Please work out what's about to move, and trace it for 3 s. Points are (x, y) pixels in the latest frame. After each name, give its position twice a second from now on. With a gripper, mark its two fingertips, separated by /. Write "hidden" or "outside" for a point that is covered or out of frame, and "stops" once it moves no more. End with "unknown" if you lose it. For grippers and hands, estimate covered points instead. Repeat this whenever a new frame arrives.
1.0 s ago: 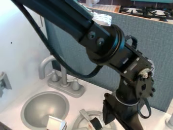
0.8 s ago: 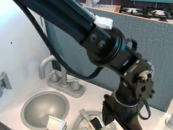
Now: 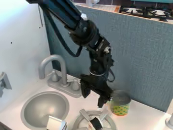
yellow and green patterned can: (120, 103) (120, 103) (120, 103) (124, 105) (138, 112) (154, 121) (155, 122)
black robot gripper: (85, 98)/(100, 107) (87, 93)/(101, 100) (89, 87)/(102, 94) (97, 89)/(110, 97) (111, 98)/(124, 106) (122, 106)/(137, 114) (119, 103)/(135, 112)

